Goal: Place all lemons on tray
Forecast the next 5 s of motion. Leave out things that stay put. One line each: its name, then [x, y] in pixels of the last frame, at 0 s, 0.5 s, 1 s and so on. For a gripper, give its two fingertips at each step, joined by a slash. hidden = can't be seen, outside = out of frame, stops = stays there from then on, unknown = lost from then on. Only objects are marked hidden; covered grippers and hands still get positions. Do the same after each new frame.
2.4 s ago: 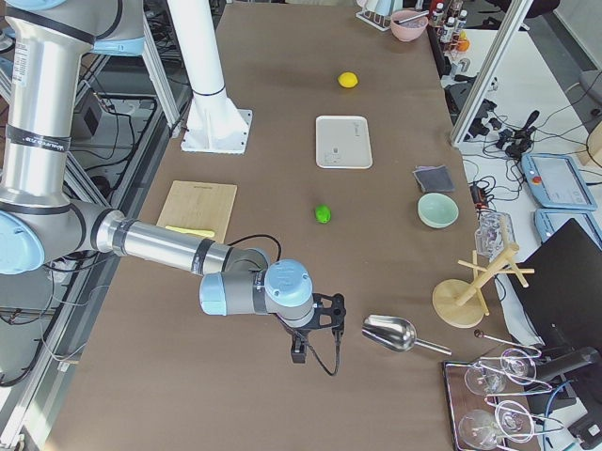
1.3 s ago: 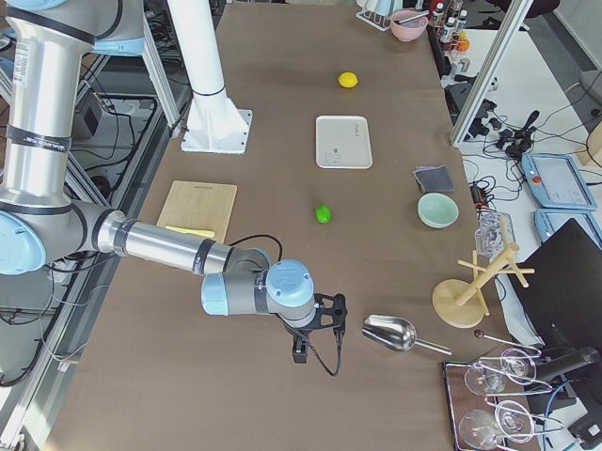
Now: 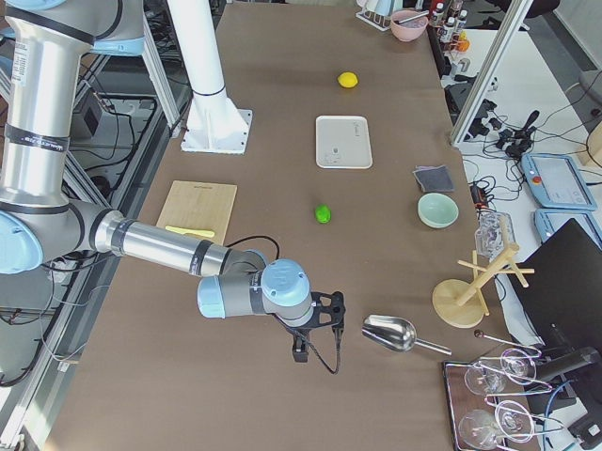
left gripper: [301, 362]/[301, 352] [302, 358]/[302, 349] [306, 350]/[305, 342] [312, 341]/[310, 332] [314, 303]/[314, 295] [316, 263]/[318, 256] [317, 233]/[321, 226] [317, 220]/[325, 210] [318, 219]/[327, 210] [321, 216]/[331, 207] [325, 213]/[336, 204]
right gripper: outside outside outside outside outside outside [343, 37]/[343, 32] [341, 56]/[341, 51] [341, 57]/[341, 52] [341, 60]/[341, 54] [340, 63]/[340, 57]

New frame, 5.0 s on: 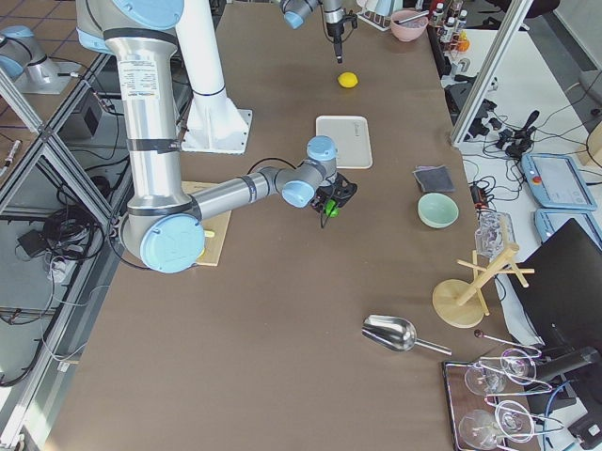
green lime: [331, 209] [331, 185] [332, 162] [331, 149] [329, 147] [329, 149] [329, 151] hidden hidden hidden [329, 151]
yellow lemon: [348, 80] [348, 80] [348, 80] [349, 80] [352, 81] [353, 93] [353, 107] hidden hidden hidden [342, 118]
left gripper: [325, 213]/[336, 204] [326, 190]/[336, 181] [326, 167]/[336, 158] [325, 154]/[335, 145] [323, 152]/[332, 142] [324, 154]/[332, 144] [328, 158]/[333, 149] [341, 174]/[344, 167] [342, 223]/[344, 215] [343, 272]/[344, 263] [344, 321]/[344, 312]
right gripper: [340, 63]/[340, 57] [340, 70]/[340, 64] [340, 78]/[340, 71] [341, 83]/[341, 75] [345, 84]/[345, 76] [346, 97]/[346, 88] [346, 111]/[346, 102] [343, 118]/[343, 109] [341, 83]/[341, 75] [338, 47]/[338, 40] [336, 12]/[336, 6]

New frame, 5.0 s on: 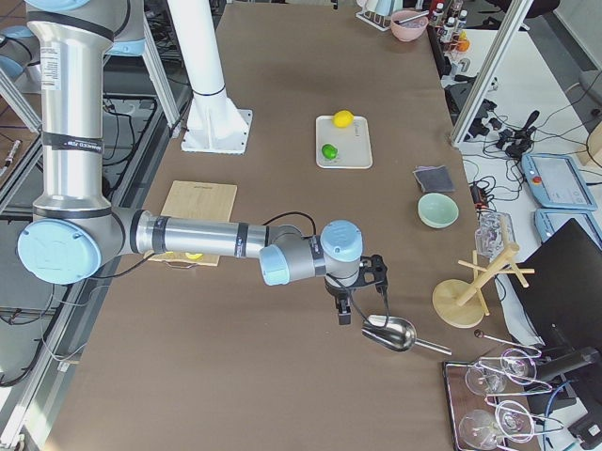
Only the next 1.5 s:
left gripper: [344, 324]/[344, 315] [345, 332]/[345, 322] [346, 339]/[346, 330] [347, 345]/[346, 335]

